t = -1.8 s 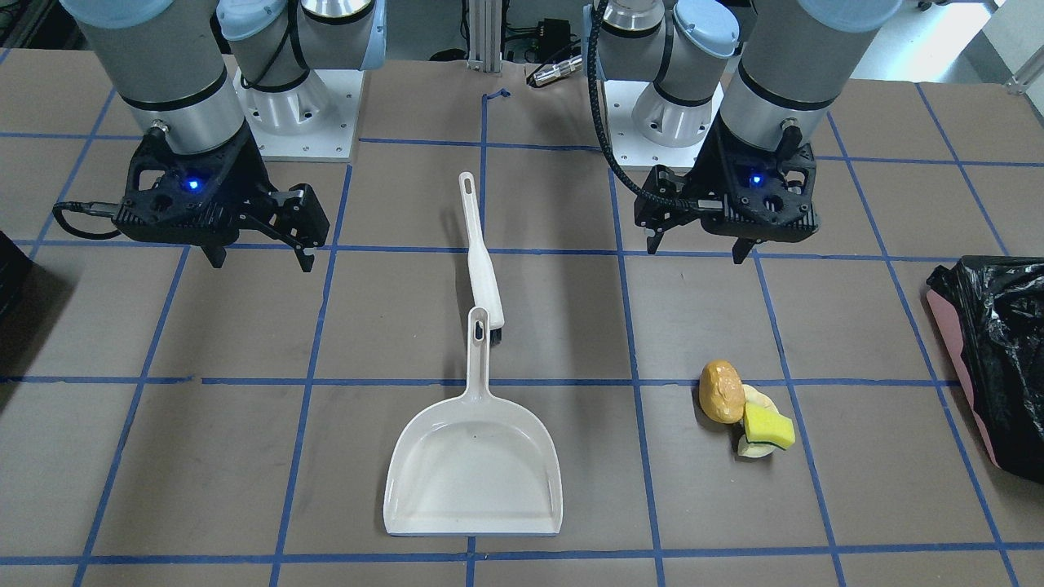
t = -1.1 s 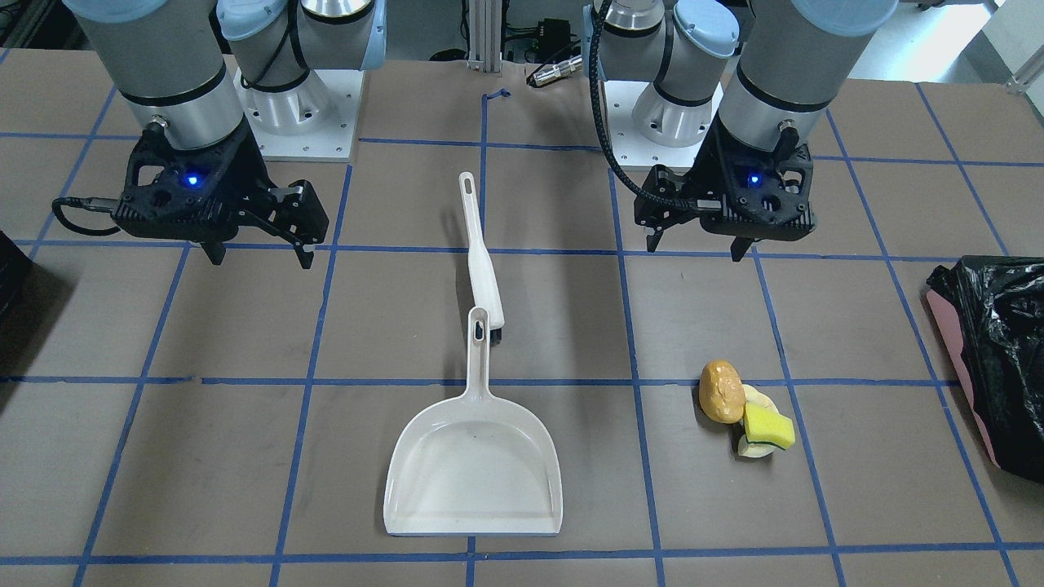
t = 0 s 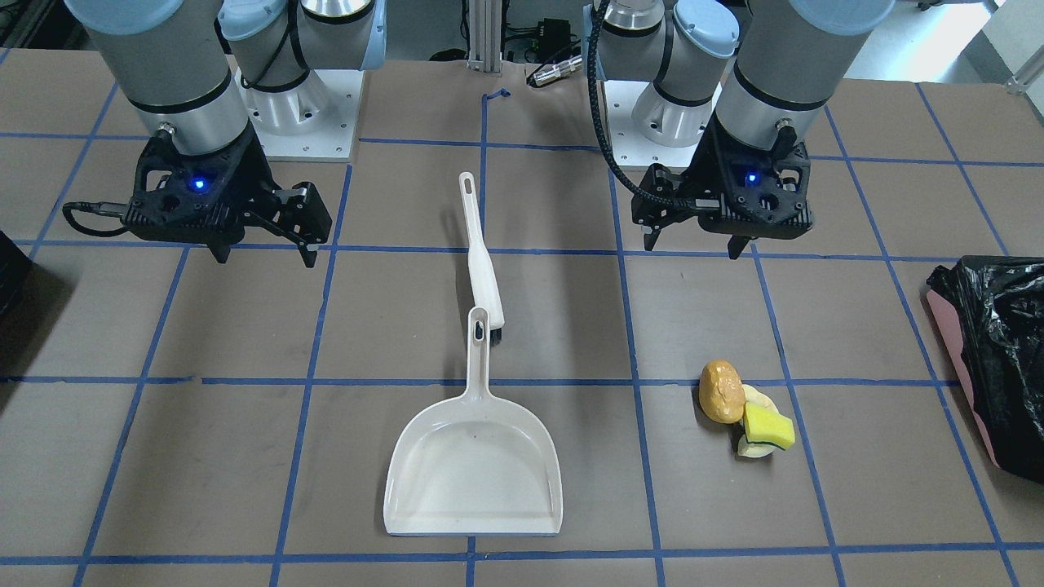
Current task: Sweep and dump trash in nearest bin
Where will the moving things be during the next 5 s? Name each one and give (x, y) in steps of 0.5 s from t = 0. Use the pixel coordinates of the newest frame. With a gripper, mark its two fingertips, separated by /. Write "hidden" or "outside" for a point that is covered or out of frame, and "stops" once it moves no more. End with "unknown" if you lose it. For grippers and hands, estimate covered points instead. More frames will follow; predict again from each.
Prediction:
white dustpan: (473, 453) (473, 453) (473, 453) (473, 453) (473, 453) (473, 453) (469, 454) (459, 454) (449, 455) (548, 474) (654, 494)
robot's left gripper: (726, 254)/(649, 246) (726, 255)/(649, 247) (745, 268)/(668, 260) (759, 324)/(680, 317) (657, 373)/(579, 368) (552, 388)/(481, 379) (518, 376)/(455, 363) (510, 365)/(451, 352) (492, 358)/(464, 352) (493, 368)/(470, 362) (641, 405)/(614, 397)
robot's right gripper: (308, 263)/(228, 258) (311, 263)/(231, 258) (323, 251)/(248, 247) (383, 216)/(317, 219) (442, 204)/(380, 208) (476, 213)/(419, 216) (491, 221)/(440, 225) (491, 216)/(449, 220) (488, 211)/(462, 214) stops

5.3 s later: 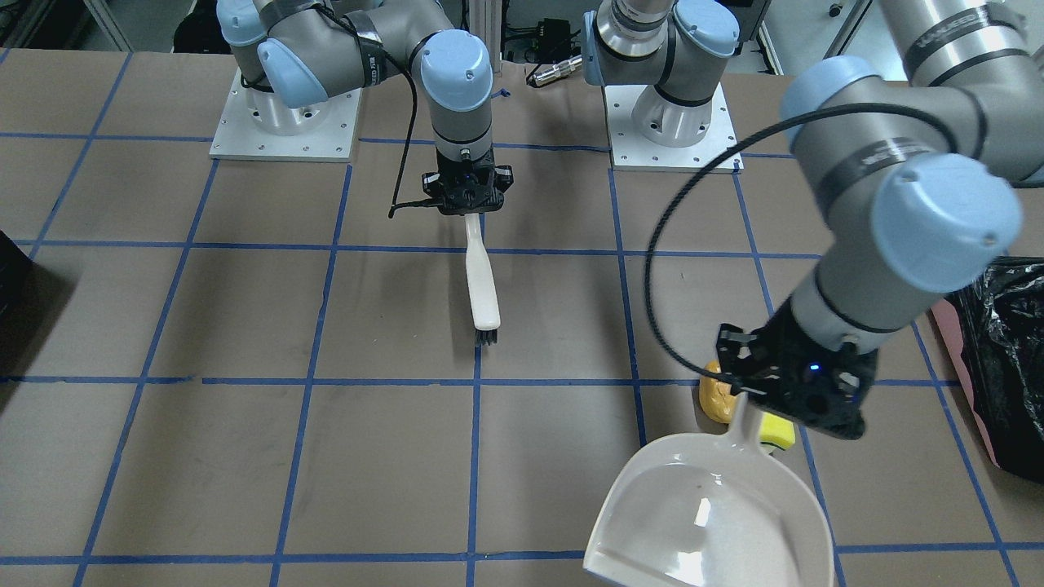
white hand brush: (480, 267) (480, 268) (481, 269) (499, 292) (544, 328) (601, 351) (657, 374) (694, 381) (721, 385) (746, 383) (781, 369)
white dustpan: (715, 505) (787, 467) (859, 429) (881, 404) (859, 398) (850, 398) (841, 398) stops
brown potato: (721, 391) (721, 391) (721, 391) (721, 391) (721, 391) (721, 391) (721, 391) (729, 390) (746, 390) (774, 392) (811, 393)
yellow sponge: (768, 427) (768, 427) (768, 427) (768, 427) (768, 427) (768, 427) (768, 427) (769, 429) (771, 436) (783, 442) (811, 441)
pale curved fruit slice: (757, 424) (757, 424) (757, 424) (757, 424) (757, 424) (757, 424) (757, 424) (758, 421) (770, 420) (793, 423) (814, 428)
robot's left gripper: (755, 400)/(728, 390) (925, 369)/(900, 352) (1007, 362)/(988, 341) (995, 391)/(982, 370) (967, 400)/(959, 379) (947, 408)/(941, 387) stops
robot's right gripper: (479, 212)/(464, 214) (478, 217)/(463, 218) (480, 197)/(464, 197) (496, 217)/(479, 217) (543, 242)/(525, 242) (613, 262)/(597, 260) (676, 299)/(660, 296) (709, 313)/(693, 310) (732, 312)/(715, 310) (751, 319)/(734, 317) (787, 299)/(770, 300)

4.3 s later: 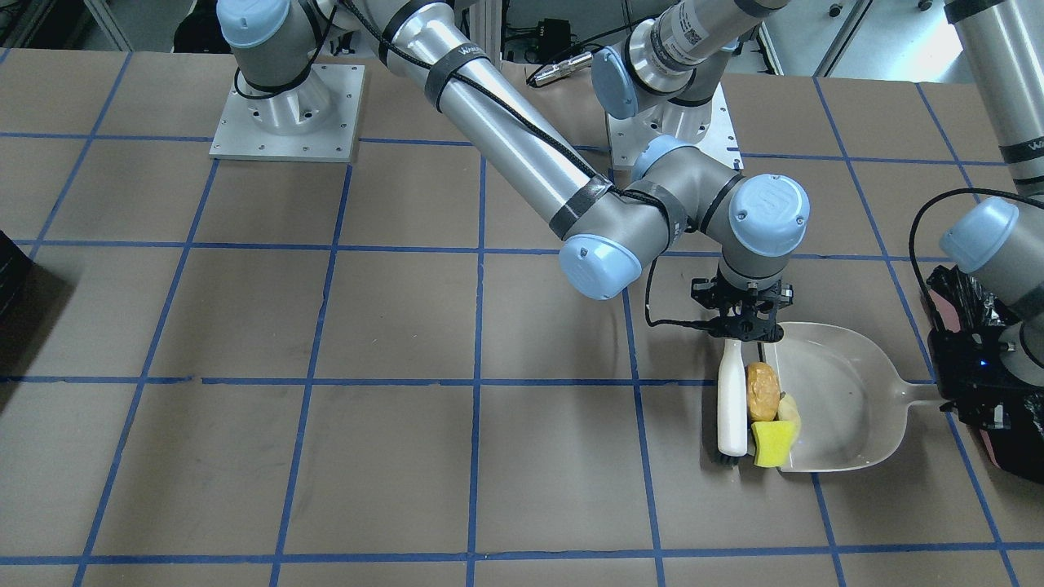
white hand brush: (732, 388) (768, 374) (803, 361) (808, 343) (783, 321) (759, 299) (673, 313) (588, 295) (505, 274) (493, 273) (486, 274)
white dustpan: (840, 398) (840, 398) (840, 398) (840, 398) (840, 398) (840, 398) (846, 393) (909, 382) (981, 369) hidden hidden
brown potato: (760, 391) (797, 393) (833, 394) (850, 394) (847, 392) (843, 390) (851, 385) (920, 366) (998, 345) hidden hidden
yellow sponge: (772, 442) (800, 441) (829, 441) (845, 439) (848, 436) (851, 434) (862, 431) (938, 408) (1022, 383) hidden hidden
pale curved fruit slice: (785, 421) (806, 426) (828, 431) (836, 435) (832, 438) (827, 440) (836, 437) (914, 423) (1002, 407) hidden hidden
robot's left gripper: (944, 408)/(939, 387) (941, 411)/(936, 390) (940, 411)/(936, 390) (941, 412)/(936, 390) (941, 412)/(936, 390) (942, 412)/(938, 390) (950, 407)/(945, 385) (998, 394)/(988, 372) outside outside outside
robot's right gripper: (741, 317)/(725, 316) (776, 308)/(759, 308) (798, 293)/(781, 294) (825, 272)/(808, 275) (794, 257)/(777, 259) (754, 232)/(737, 233) (680, 245)/(663, 244) (584, 229)/(568, 229) (510, 210)/(495, 210) (489, 207)/(474, 207) (484, 213)/(469, 213)

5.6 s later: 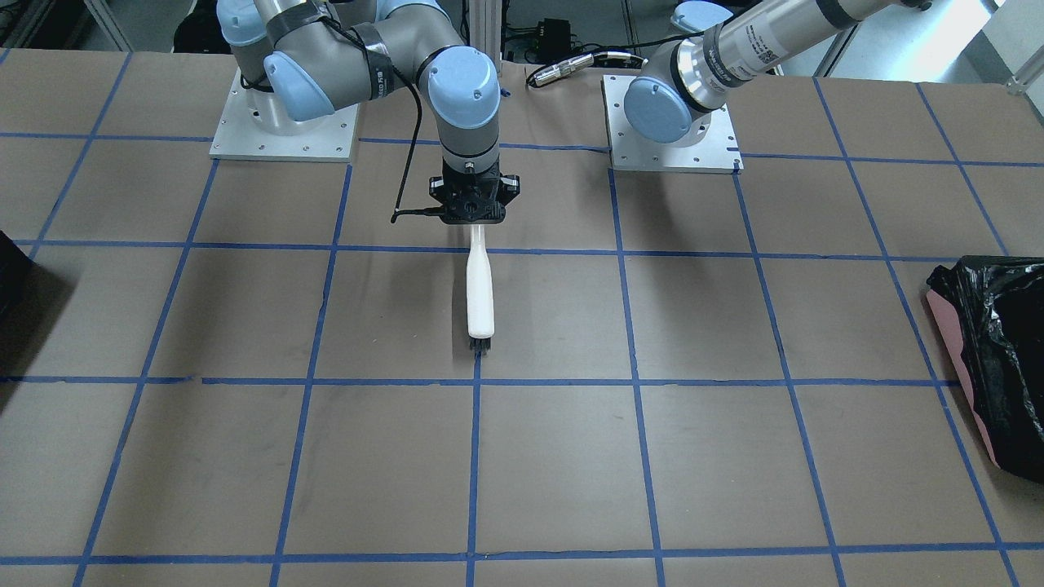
white dustpan: hidden hidden hidden hidden hidden (1024, 401) (968, 450) (862, 479) (730, 488) (626, 473) (523, 459)
robot's left gripper: outside outside outside outside outside outside outside/(1025, 351) (929, 381)/(899, 367) (756, 382)/(729, 372) (619, 358)/(595, 352) (540, 350)/(517, 345)
robot's right gripper: (485, 217)/(470, 217) (485, 220)/(470, 220) (494, 219)/(459, 219) (504, 218)/(452, 218) (508, 217)/(455, 217) (522, 215)/(466, 216) (525, 212)/(464, 216) (432, 182)/(357, 185) (334, 168)/(246, 165) (245, 190)/(155, 188) (243, 217)/(155, 215)

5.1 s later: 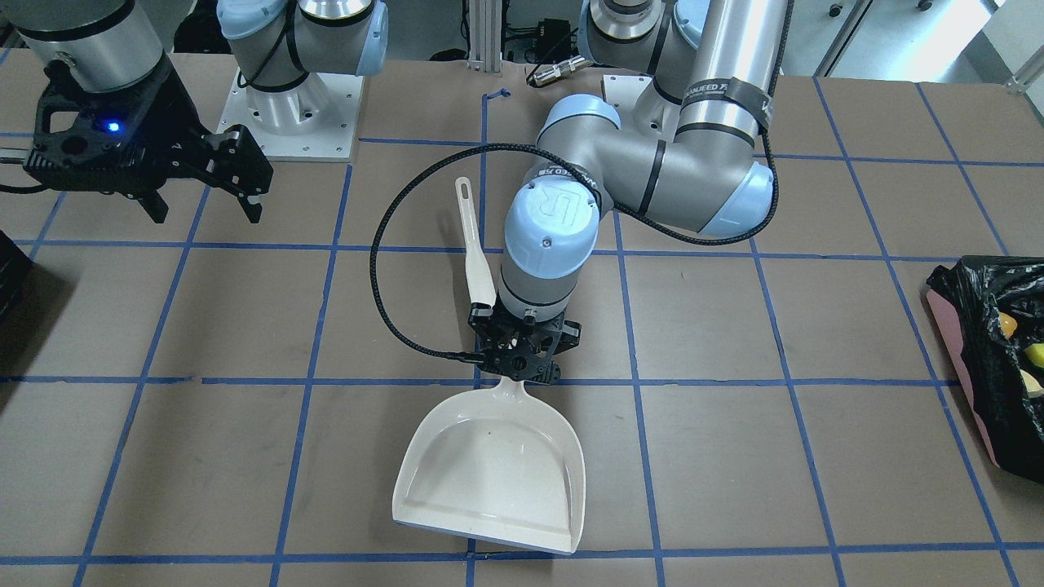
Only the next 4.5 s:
white dustpan: (493, 455) (481, 457) (469, 459) (464, 461) stops
robot's left gripper: (527, 352)/(505, 348) (500, 362)/(477, 358) (492, 362)/(470, 359) (484, 361)/(462, 359) (486, 361)/(452, 357) (521, 356)/(454, 350) (584, 350)/(511, 346) (734, 315)/(661, 313) (800, 265)/(725, 266) (782, 271)/(707, 266)
robot's right gripper: (253, 218)/(165, 217) (265, 222)/(179, 222) (266, 223)/(179, 223) stops

